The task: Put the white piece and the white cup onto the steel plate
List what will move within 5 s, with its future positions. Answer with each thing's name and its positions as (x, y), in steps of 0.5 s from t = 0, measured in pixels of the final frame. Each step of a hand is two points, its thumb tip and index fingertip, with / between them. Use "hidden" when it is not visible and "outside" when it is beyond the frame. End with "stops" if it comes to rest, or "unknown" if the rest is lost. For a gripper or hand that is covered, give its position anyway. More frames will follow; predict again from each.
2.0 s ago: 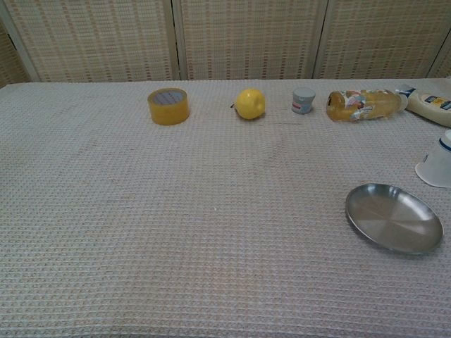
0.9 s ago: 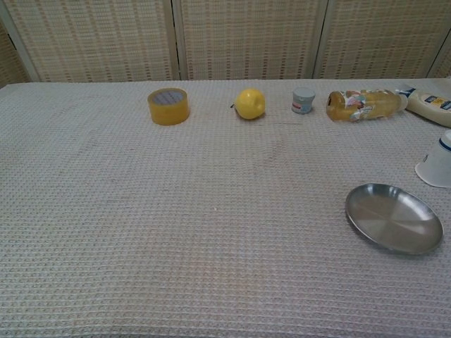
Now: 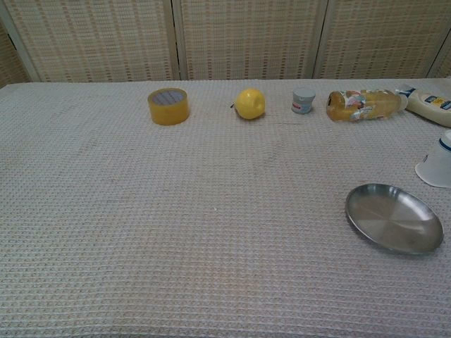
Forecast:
white die: hidden hidden hidden hidden hidden hidden (434, 193) (403, 210) (397, 211) stops
black and silver robot hand: outside outside outside outside outside outside (436, 199)/(428, 183) (423, 198)/(400, 170) (436, 151)/(411, 113) (450, 169)/(418, 117) (450, 171)/(430, 136)

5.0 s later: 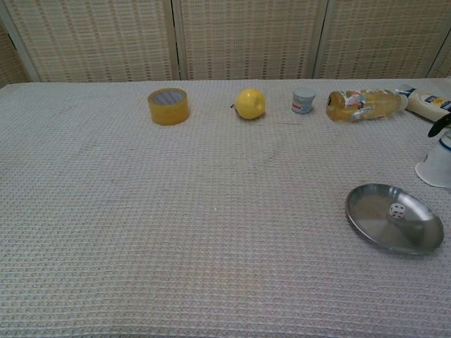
white paper cup: (439, 161) (447, 165) (449, 156) (422, 148) (413, 182) (401, 194) (394, 193) (387, 211) (388, 208) (383, 220) (391, 207)
steel plate: (394, 218) (394, 218) (394, 218) (394, 218) (395, 218) (394, 217) (393, 218) (392, 236) (393, 236) (389, 246) (395, 235)
black and silver robot hand: (450, 171)/(430, 136) (450, 176)/(442, 147) (450, 168)/(447, 139) (423, 164)/(412, 134) (415, 196)/(396, 167) (397, 209)/(381, 184) (386, 208)/(373, 184) (380, 229)/(364, 203) (381, 226)/(365, 201) (376, 240)/(359, 212) (383, 224)/(371, 200)

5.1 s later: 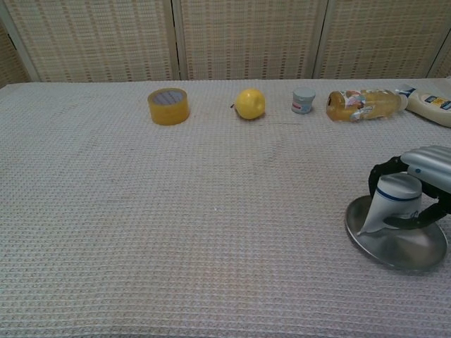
white paper cup: (393, 204) (386, 206) (393, 206) (391, 202) (393, 204) (391, 204) (403, 195) (437, 173) (446, 188) (445, 192) (445, 192)
steel plate: (396, 232) (392, 232) (387, 234) (389, 232) stops
black and silver robot hand: (385, 220)/(373, 197) (376, 225)/(366, 201) (383, 226)/(371, 202) (381, 223)/(370, 201) (383, 225)/(371, 202) (381, 225)/(370, 201) (392, 216)/(382, 193) (432, 191)/(422, 167) (449, 200)/(430, 166) (450, 193)/(422, 138) (450, 183)/(436, 129)

